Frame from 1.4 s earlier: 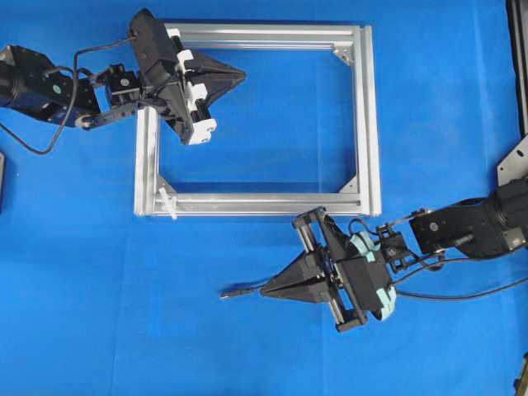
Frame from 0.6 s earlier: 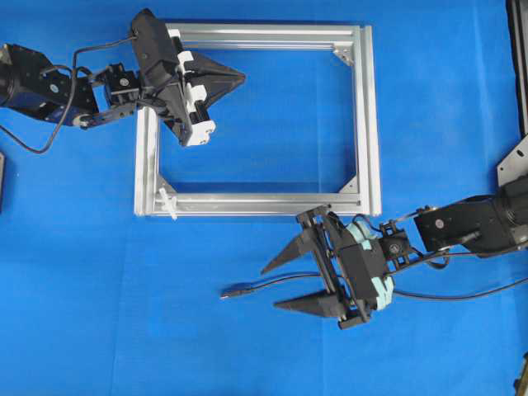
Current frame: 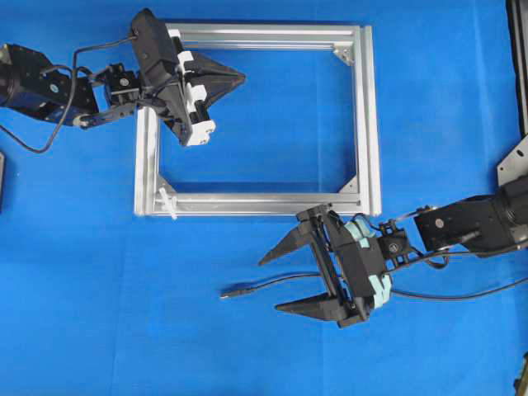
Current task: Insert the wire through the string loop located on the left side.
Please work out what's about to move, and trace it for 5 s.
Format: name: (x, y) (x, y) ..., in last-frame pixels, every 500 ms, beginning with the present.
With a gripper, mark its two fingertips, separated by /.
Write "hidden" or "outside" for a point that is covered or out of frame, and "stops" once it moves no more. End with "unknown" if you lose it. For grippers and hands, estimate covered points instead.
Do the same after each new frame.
black wire with plug: (375, 287) (374, 285) (374, 282) (374, 281) (374, 280) (375, 279) (375, 279) (375, 278) (375, 270) (372, 235) (363, 236)
robot's right gripper: (282, 318)/(263, 263) (274, 312)/(259, 259) (262, 301)/(256, 272) (260, 288)/(260, 287) (263, 288)/(262, 287) (265, 287)/(265, 286) (265, 287)/(265, 286) (265, 287)/(265, 286) (267, 275)/(267, 274) (264, 207)/(264, 206) (264, 206)/(264, 205)

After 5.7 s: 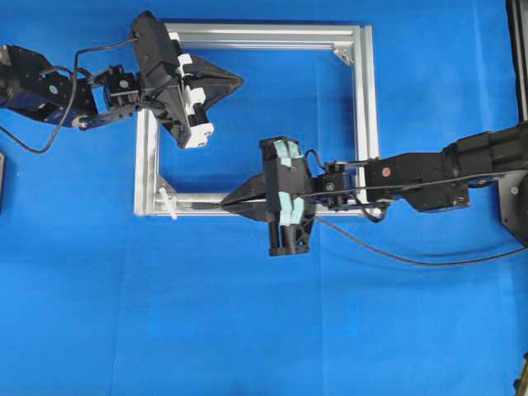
black wire with plug: (351, 238) (347, 238) (346, 239) (346, 239) (346, 239) (345, 239) (337, 240) (328, 241) stops
robot's left gripper: (243, 80)/(244, 83) (243, 81)/(244, 84) (243, 81)/(244, 84) (243, 81)/(244, 84) (243, 81)/(244, 84) (243, 82)/(244, 85) (243, 81)/(244, 84) (243, 83)/(244, 86) (242, 84)/(244, 88) (187, 94)/(188, 97) (133, 89)/(134, 92)
robot's right gripper: (225, 209)/(225, 208) (220, 209)/(220, 208) (218, 210)/(218, 209) (218, 209)/(218, 208) (218, 209)/(218, 208) (218, 210)/(218, 209) (193, 209)/(193, 209) (175, 209)/(175, 208) stops

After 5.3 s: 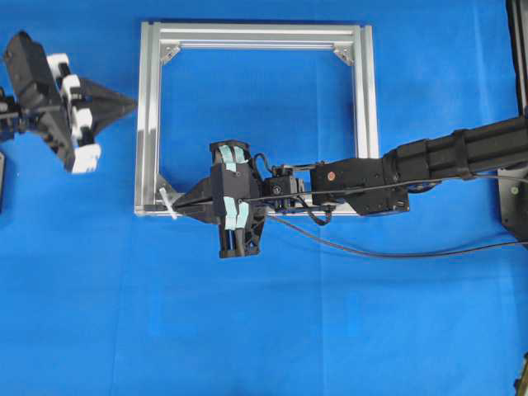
robot's left gripper: (134, 102)/(136, 106) (125, 193)/(125, 197) (123, 203)/(122, 207) (129, 176)/(117, 236) (148, 186)/(138, 241) (160, 192)/(152, 245) (160, 193)/(152, 245) (157, 214)/(156, 222) stops
robot's right gripper: (176, 210)/(176, 209) (176, 210)/(176, 209) (176, 210)/(176, 209) (176, 210)/(176, 209) (176, 210)/(176, 209) (176, 210)/(176, 209) (176, 210)/(176, 209) (176, 211)/(176, 210) (177, 211)/(177, 210) (183, 231)/(184, 185) (184, 234)/(185, 182)

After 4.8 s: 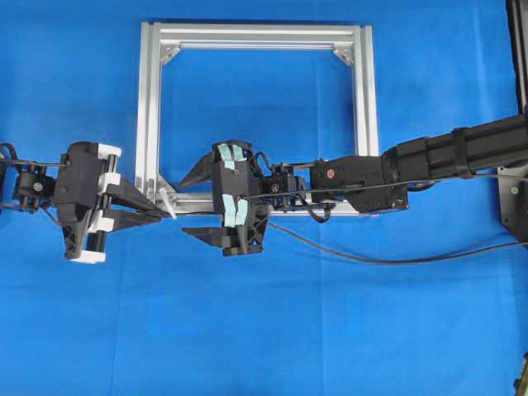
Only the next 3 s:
black wire with plug: (328, 251) (315, 249) (292, 248) (289, 249) (289, 250) (305, 247) (308, 246)
robot's left gripper: (159, 213)/(158, 221) (131, 208)/(130, 216) (86, 204)/(84, 212) (76, 203)/(74, 211) (78, 200)/(74, 214) (84, 172)/(75, 222) (75, 161)/(64, 215)
robot's right gripper: (184, 234)/(186, 182) (184, 234)/(186, 182) (184, 234)/(185, 182) (184, 234)/(185, 182) (184, 234)/(185, 182) (184, 234)/(186, 182) (178, 226)/(180, 168)

